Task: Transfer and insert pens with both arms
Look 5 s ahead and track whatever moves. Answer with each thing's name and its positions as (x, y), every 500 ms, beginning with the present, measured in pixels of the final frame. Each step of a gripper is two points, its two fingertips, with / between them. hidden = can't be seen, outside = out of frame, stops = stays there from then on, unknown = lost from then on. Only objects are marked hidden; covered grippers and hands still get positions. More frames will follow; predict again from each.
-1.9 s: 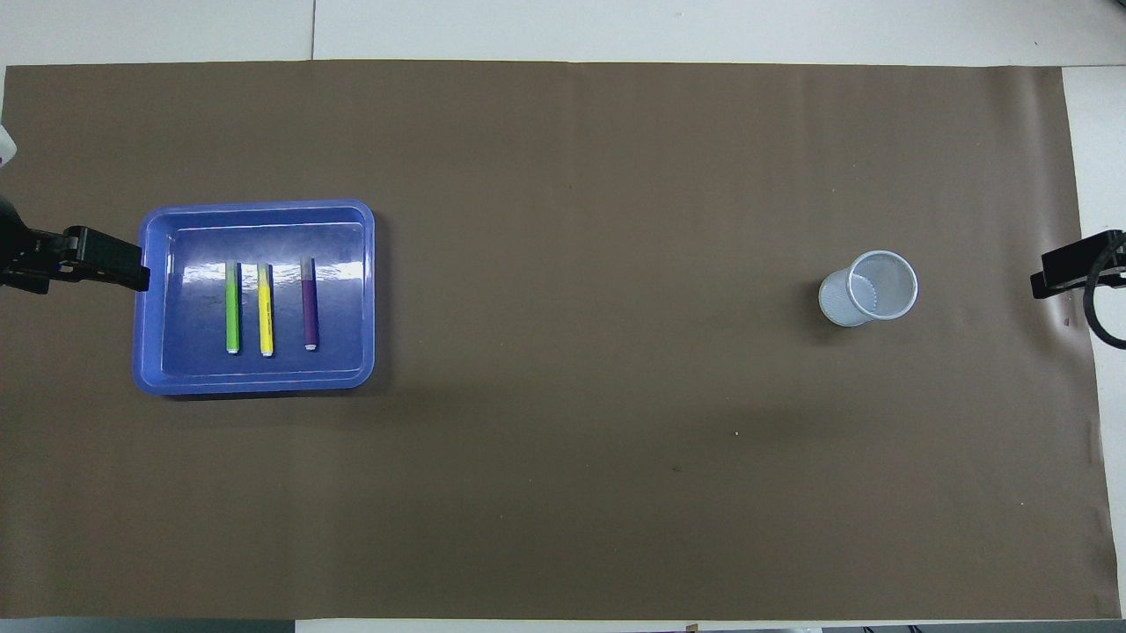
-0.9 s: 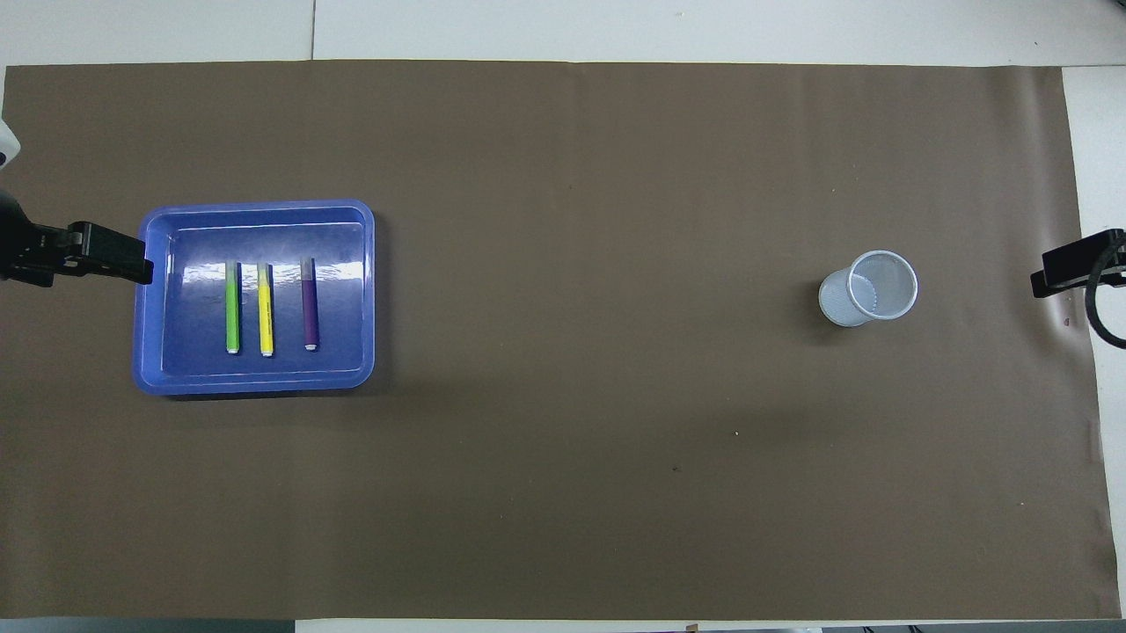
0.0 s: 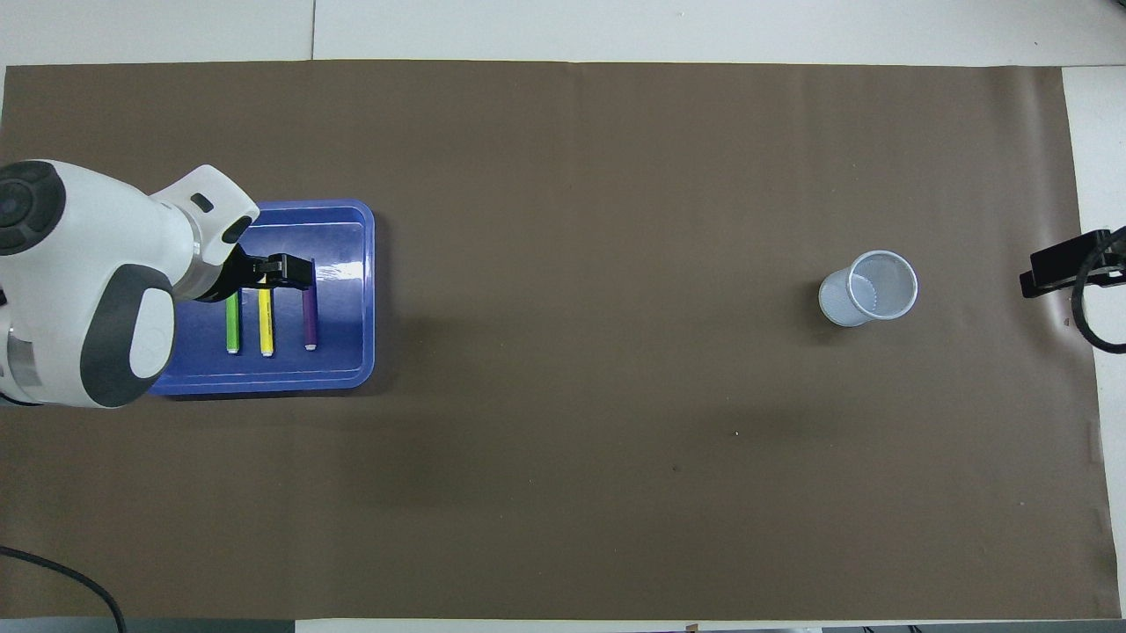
purple pen: (310, 306) (310, 306) (310, 306) (310, 306) (306, 300) (290, 275) (339, 251) (463, 247) (552, 250) (621, 260) (631, 254)
robot's left gripper: (302, 279)/(233, 284) (328, 297)/(267, 301) (328, 305)/(281, 309) (331, 307)/(290, 310) (316, 305)/(304, 306) (287, 281)/(275, 283) (347, 240)/(336, 249) (477, 236)/(471, 250) (557, 239)/(554, 254) (622, 249)/(619, 265) (633, 241)/(631, 257)
robot's right gripper: outside/(1030, 287) (1106, 283)/(1010, 285) (1101, 283)/(1005, 285) (1100, 281)/(1004, 284) (1098, 268)/(1002, 271) (1098, 268)/(1002, 271) (1038, 279)/(952, 281) (905, 308)/(859, 280) (794, 299)/(777, 242) (711, 295)/(692, 237) (696, 288)/(681, 244)

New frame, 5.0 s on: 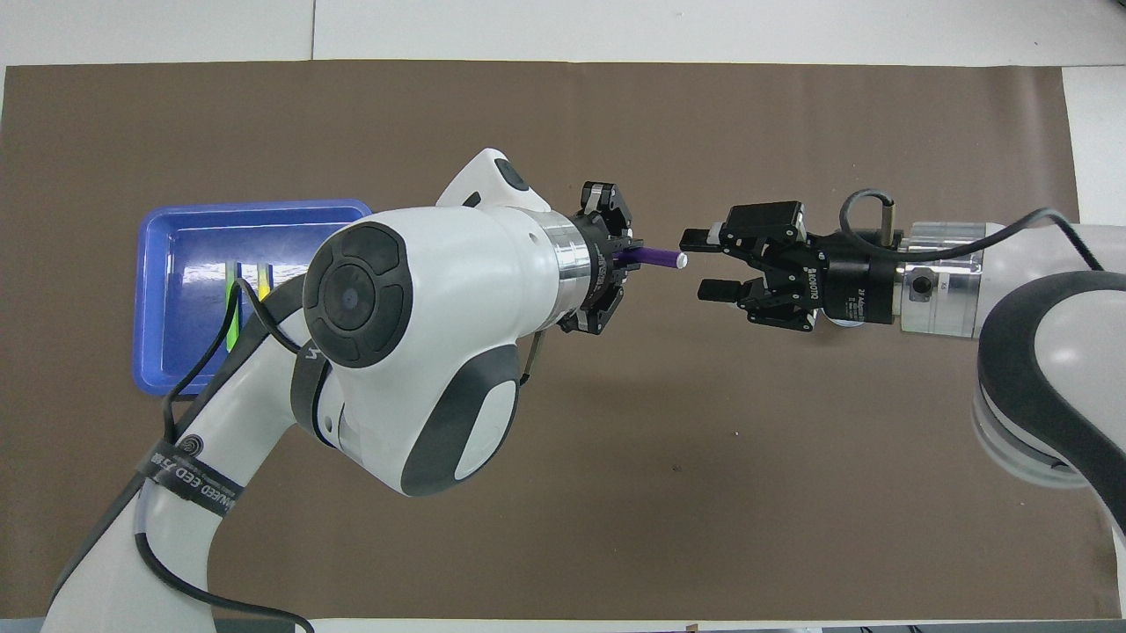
purple pen: (632, 253) (640, 260) (640, 259) (640, 257) (643, 257) (663, 257) (809, 264) (921, 258) (909, 279) (891, 284) (876, 288)
robot's left gripper: (633, 241)/(631, 257) (641, 247)/(639, 263) (642, 248)/(640, 263) (641, 244)/(639, 260) (642, 241)/(635, 275) (597, 235)/(553, 305) (481, 235)/(419, 275) (356, 266)/(291, 276) (298, 287)/(238, 290) (299, 304)/(248, 305) (284, 313)/(272, 313)
robot's right gripper: (694, 287)/(680, 245) (677, 280)/(667, 255) (675, 279)/(666, 257) (672, 274)/(668, 263) (673, 269)/(668, 257) (707, 269)/(698, 260) (872, 260)/(858, 262) (959, 251)/(944, 259) (934, 273)/(921, 280) (922, 278)/(904, 287) (961, 245)/(893, 282)

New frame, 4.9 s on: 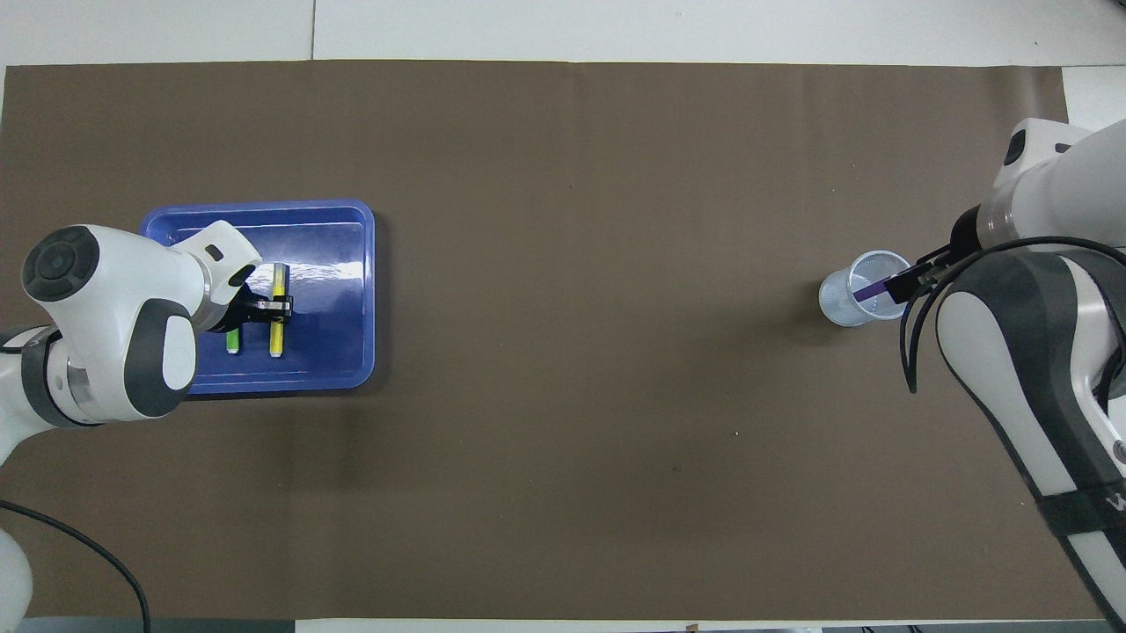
yellow pen: (278, 311) (265, 288) (316, 264) (430, 251) (513, 252) (557, 249) (601, 247) (610, 241) stops
robot's left gripper: (285, 313)/(272, 313) (275, 304)/(264, 305) (307, 255)/(295, 261) (462, 240)/(455, 252) (539, 252)/(535, 266) (586, 239)/(584, 254) (609, 234)/(607, 250) (609, 227)/(608, 243) (609, 227)/(608, 242) (609, 223)/(607, 247) (549, 192)/(517, 267)
robot's right gripper: (955, 254)/(894, 287) (903, 243)/(841, 268) (804, 265)/(747, 247) (740, 261)/(689, 215) (689, 265)/(652, 212) (672, 269)/(646, 224) (660, 262)/(641, 222) (649, 260)/(634, 230) (643, 251)/(637, 239) (642, 250)/(637, 240) (686, 247)/(679, 239)

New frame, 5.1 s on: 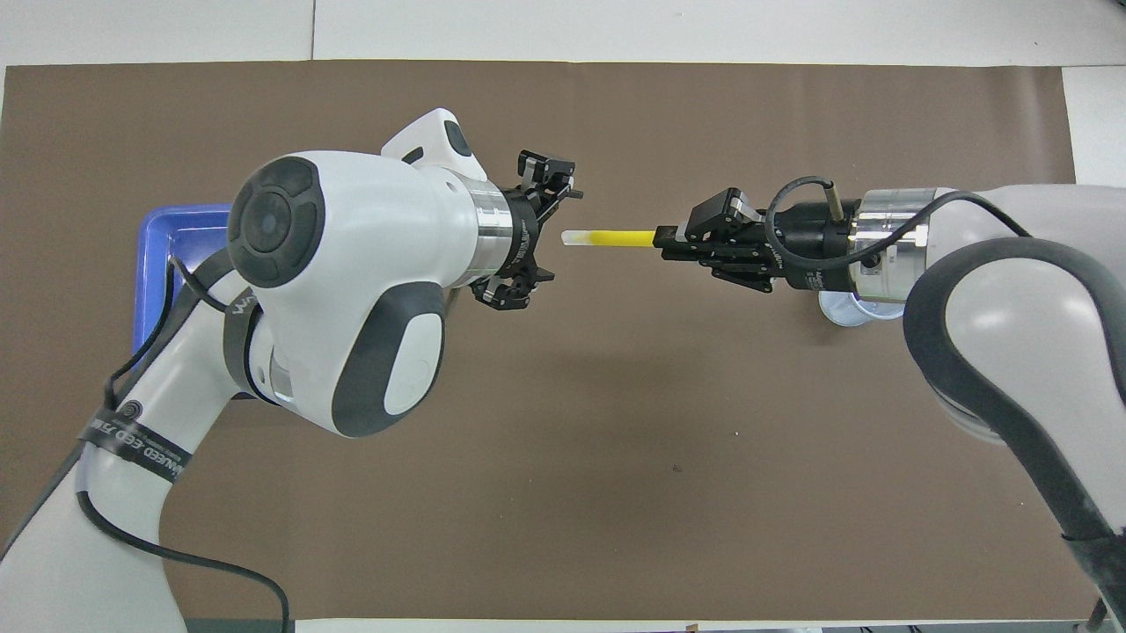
yellow pen: (617, 237) (893, 267) (919, 272) (892, 292) (878, 303) (890, 288) (890, 285) hidden hidden hidden hidden
green pen: hidden (232, 308) (232, 308) (232, 308) (236, 307) (243, 298) (314, 257) (464, 234) (545, 237) (606, 248) (617, 256)
robot's left gripper: (522, 193)/(483, 264) (395, 228)/(336, 265) (302, 265)/(240, 274) (264, 282)/(203, 278) (253, 297)/(230, 295) (243, 288)/(232, 289) (315, 241)/(305, 249) (465, 221)/(459, 234) (564, 213)/(562, 227) (601, 237)/(599, 251) (604, 242)/(603, 257)
robot's right gripper: (721, 245)/(713, 238) (935, 258)/(922, 262) (945, 264)/(932, 272) (925, 280)/(913, 287) (963, 248)/(903, 286) (879, 252)/(822, 266) (729, 273)/(680, 232) (672, 271)/(641, 213) (666, 278)/(638, 219) (655, 276)/(628, 226) (655, 268)/(633, 232)

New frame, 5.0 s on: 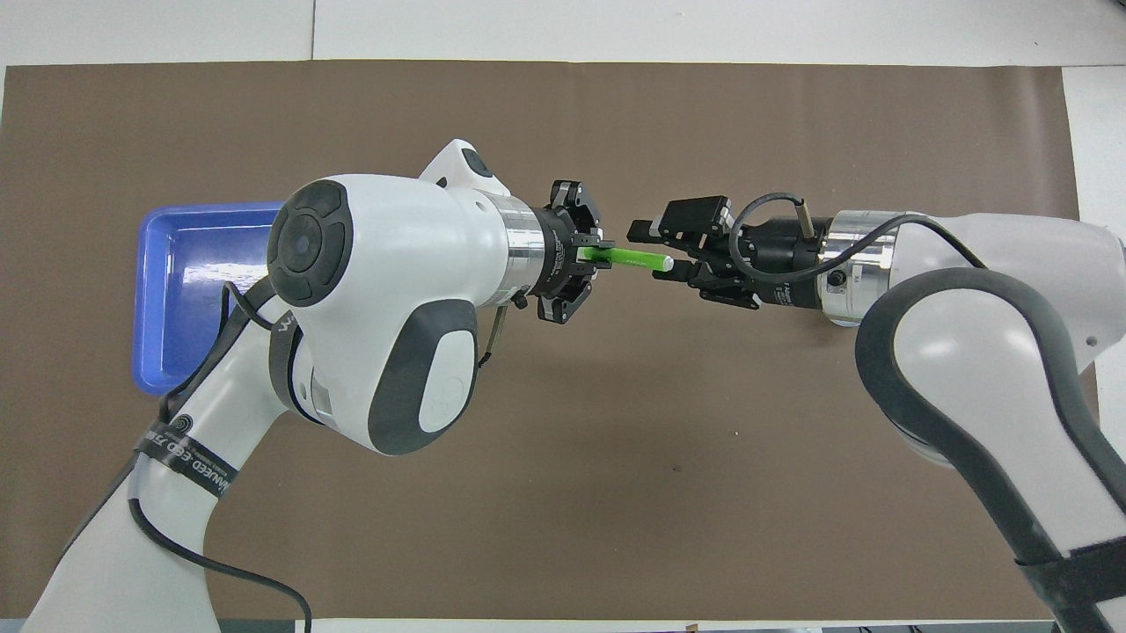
green pen: (617, 257) (614, 253) (616, 255) (679, 259) (727, 259) (890, 242) (889, 278) (872, 284) (864, 276) stops
robot's left gripper: (604, 243)/(603, 258) (602, 241)/(600, 255) (603, 240)/(600, 258) (580, 217)/(546, 287) (448, 222)/(390, 264) (313, 232)/(245, 250) (206, 252)/(132, 261) (143, 256)/(58, 264) (132, 280)/(42, 286) (132, 291)/(42, 296) (128, 294)/(37, 297)
robot's right gripper: (655, 268)/(633, 232) (643, 259)/(636, 249) (642, 259)/(635, 249) (683, 262)/(675, 254) (859, 247)/(845, 250) (921, 225)/(909, 236) (909, 265)/(898, 274) (913, 269)/(891, 288) (984, 233)/(921, 284) (1075, 276)/(985, 306) (1114, 279)/(1021, 301)

